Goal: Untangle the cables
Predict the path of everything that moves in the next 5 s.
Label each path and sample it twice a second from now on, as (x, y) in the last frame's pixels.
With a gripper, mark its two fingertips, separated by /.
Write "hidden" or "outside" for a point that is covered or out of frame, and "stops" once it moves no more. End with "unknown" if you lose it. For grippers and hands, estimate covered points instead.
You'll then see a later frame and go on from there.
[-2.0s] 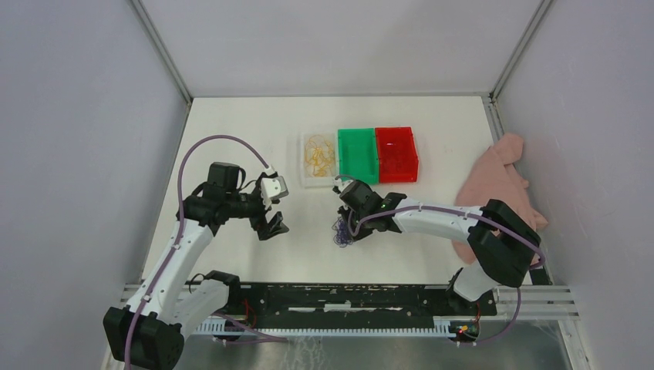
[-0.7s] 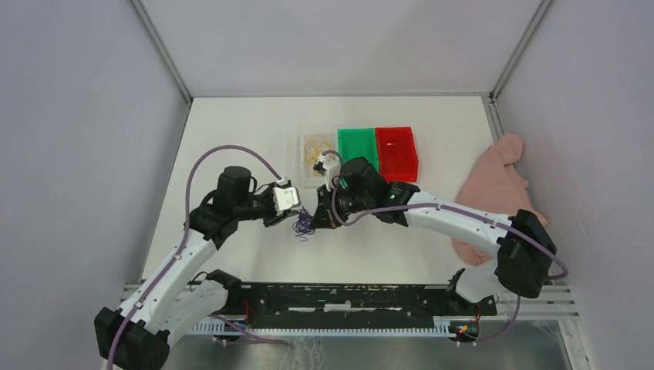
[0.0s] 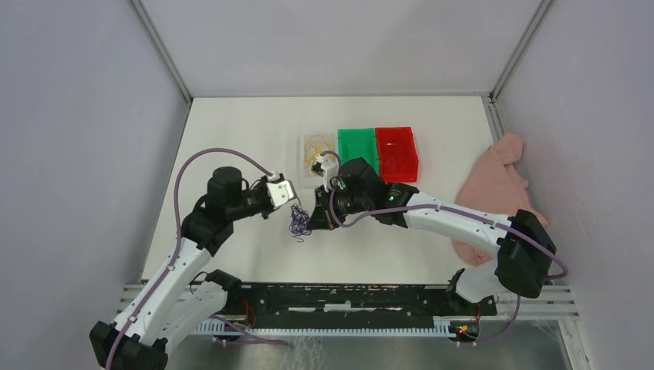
purple cable bundle: (299, 222) (302, 245) (306, 268) (306, 269) (302, 257) (296, 235) (293, 233) (289, 234) (288, 230) (293, 221) (295, 217)
thin black cable: (299, 220) (302, 244) (306, 267) (306, 268) (302, 255) (295, 233) (292, 231) (289, 232) (288, 227) (293, 219) (295, 214)
robot's left gripper: (293, 191)/(294, 194) (291, 185)/(292, 188) (287, 205)/(290, 215) (286, 206)/(289, 215) (287, 206)/(290, 216) (290, 207)/(293, 220) (289, 204)/(293, 216) (289, 208)/(292, 219) (286, 200)/(288, 204) (286, 197)/(289, 203) (281, 197)/(287, 210)
robot's right gripper: (308, 227)/(308, 227) (305, 227)/(307, 225) (307, 244)/(321, 232) (316, 266)/(322, 261) (310, 239)/(310, 239) (302, 220)/(302, 220) (300, 224)/(300, 224) (297, 222)/(297, 222) (296, 217)/(296, 217) (301, 213)/(301, 213) (304, 207)/(304, 207)

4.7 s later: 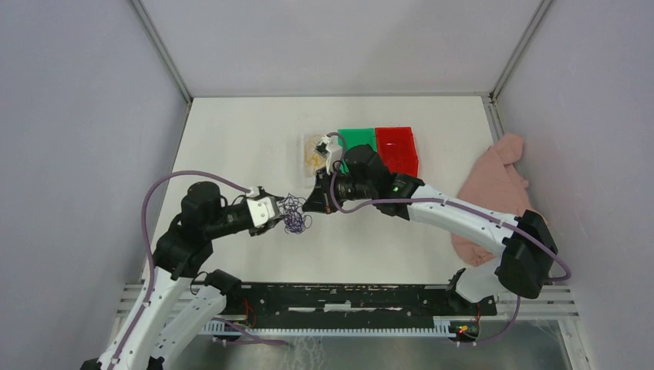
purple cable bundle: (295, 216) (295, 217) (293, 218) (292, 216) (290, 216) (284, 197) (286, 203) (290, 214) stops
thin black cable: (295, 214) (295, 214) (292, 214) (291, 212) (290, 212) (284, 195) (286, 201) (290, 213) stops
robot's left gripper: (285, 198)/(290, 214) (282, 195)/(288, 206) (284, 192)/(287, 197) (284, 187)/(285, 189) (285, 189)/(288, 194) (275, 176)/(275, 176) (282, 187)/(283, 188) (285, 188)/(285, 189) (284, 187)/(285, 188) (278, 210)/(283, 218) (277, 212)/(281, 219)
robot's right gripper: (303, 208)/(303, 208) (303, 208)/(303, 208) (302, 209)/(302, 209) (300, 208)/(300, 208) (299, 209)/(299, 209) (294, 208)/(297, 207) (306, 185)/(318, 180) (291, 194)/(302, 188) (288, 201)/(300, 194) (319, 219)/(333, 213) (334, 204)/(344, 200)

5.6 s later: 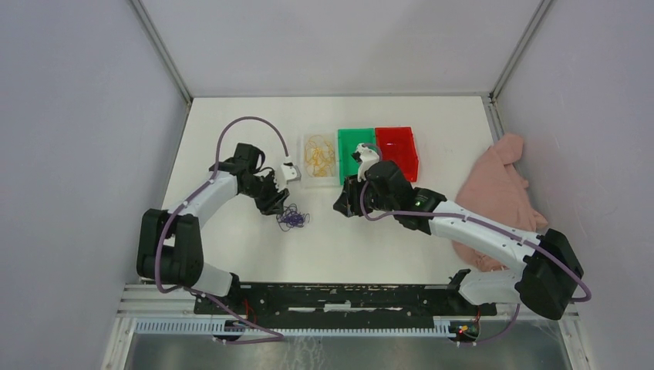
purple cable bundle: (292, 217) (293, 217) (290, 215) (292, 204) (292, 201) (291, 194) (295, 188) (299, 189) (298, 204) (327, 212) (286, 225)
thin black cable: (292, 216) (293, 216) (289, 213) (293, 201) (292, 197) (292, 190) (298, 182) (312, 176) (306, 194) (320, 205) (290, 215)
robot's left gripper: (280, 203)/(283, 212) (281, 210)/(283, 215) (282, 203)/(283, 204) (285, 188)/(285, 188) (285, 185)/(285, 185) (285, 178)/(285, 178) (278, 179)/(278, 179) (262, 209)/(269, 233) (281, 174)/(292, 204) (296, 166)/(305, 190) (298, 180)/(303, 193)
robot's right gripper: (335, 205)/(344, 203) (337, 205)/(342, 204) (338, 206)/(341, 205) (308, 195)/(322, 193) (298, 189)/(309, 188) (302, 189)/(306, 189) (321, 172)/(321, 172) (341, 147)/(341, 147) (323, 166)/(323, 166) (307, 187)/(307, 187) (300, 192)/(300, 192)

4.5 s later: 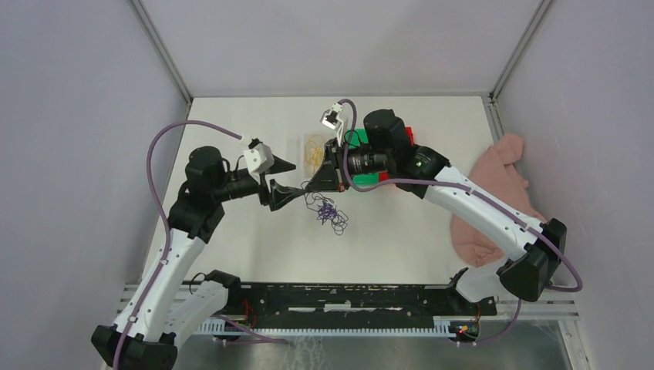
purple cable bundle: (329, 213) (286, 224) (288, 209) (303, 204) (304, 202) (292, 201) (292, 210) (310, 217) (319, 222) (326, 223) (334, 222)
thin black cable: (321, 205) (290, 214) (289, 205) (300, 199) (299, 199) (292, 196) (290, 199) (294, 187) (277, 165) (257, 156) (255, 160)
robot's left gripper: (296, 167)/(305, 190) (298, 180)/(303, 193) (298, 173)/(298, 173) (299, 177)/(299, 177) (298, 174)/(298, 174) (297, 166)/(297, 166) (296, 161)/(296, 161) (287, 142)/(287, 142) (259, 94)/(259, 94) (208, 30)/(208, 30) (232, 62)/(232, 62)
robot's right gripper: (306, 188)/(306, 188) (299, 193)/(299, 193) (285, 200)/(288, 197) (324, 163)/(334, 155) (292, 189)/(307, 175) (280, 186)/(299, 173) (283, 199)/(299, 192) (292, 208)/(307, 204) (304, 220)/(319, 216) (307, 223)/(323, 219) (299, 212)/(321, 204)

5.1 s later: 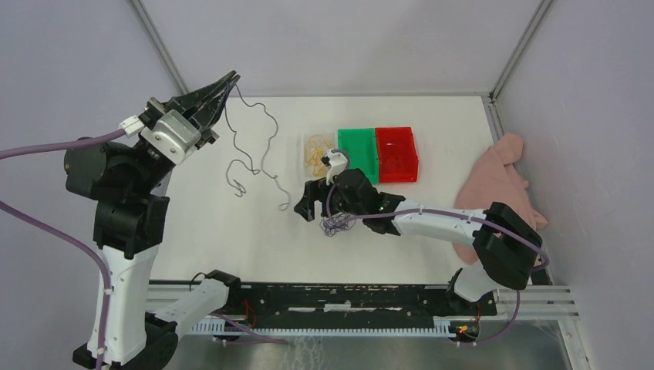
thin black cable: (254, 160) (270, 162) (295, 165) (321, 156) (340, 147) (350, 145) (355, 152) (347, 156) (341, 160) stops
clear bin with yellow cables: (319, 157) (319, 157) (319, 157) (319, 157) (319, 157) (319, 157) (318, 158) (308, 158) (301, 159) stops
green bin: (358, 156) (358, 156) (358, 156) (358, 156) (358, 156) (358, 156) (357, 157) (347, 159) (340, 161) stops
red bin: (396, 154) (396, 154) (396, 154) (396, 154) (396, 154) (396, 154) (395, 155) (386, 161) (379, 164) stops
robot's left gripper: (239, 70)/(239, 70) (257, 100)/(257, 100) (280, 105)/(280, 105) (318, 99)/(318, 99) (343, 91)/(343, 91) (352, 85)/(352, 85) (364, 97)/(364, 97) (358, 116)/(358, 116) (351, 129)/(351, 129) (344, 148)/(344, 148) (347, 137)/(349, 150)
robot's right gripper: (296, 207)/(318, 198) (303, 192)/(325, 177) (355, 156)/(382, 151) (398, 131)/(425, 137) (404, 127)/(427, 136) (400, 125)/(419, 135) (395, 134)/(411, 145) (387, 144)/(403, 155) (384, 148)/(401, 159) (392, 140)/(411, 151) (397, 139)/(416, 151)

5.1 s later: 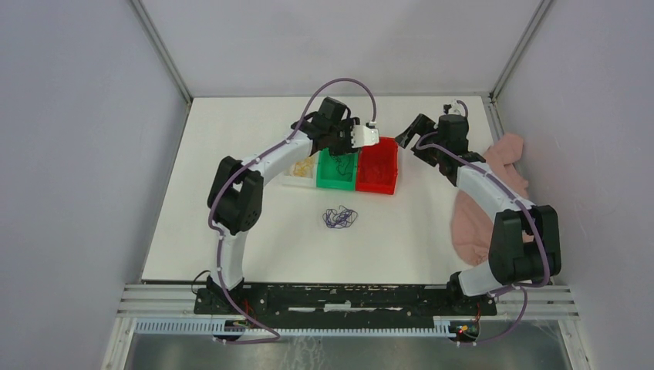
purple cable bundle: (339, 218) (339, 218) (339, 218) (339, 218) (339, 218) (339, 218) (339, 218) (332, 216) (314, 217) (296, 219) (298, 213)
robot's left gripper: (346, 133)/(347, 149) (334, 135)/(332, 154) (331, 124)/(331, 146) (284, 102)/(296, 123) (285, 127)/(296, 149) (281, 148)/(289, 173) (278, 152)/(286, 178) (278, 153)/(286, 178) (284, 186)/(290, 210) (290, 189)/(296, 208) (291, 195)/(296, 208)
robot's right gripper: (397, 139)/(416, 151) (381, 139)/(395, 147) (350, 157)/(358, 159) (329, 164)/(329, 164) (331, 164)/(334, 164) (327, 182)/(342, 178) (335, 213)/(345, 205) (328, 209)/(330, 208) (310, 200)/(310, 200) (297, 205)/(297, 205) (298, 200)/(298, 200)

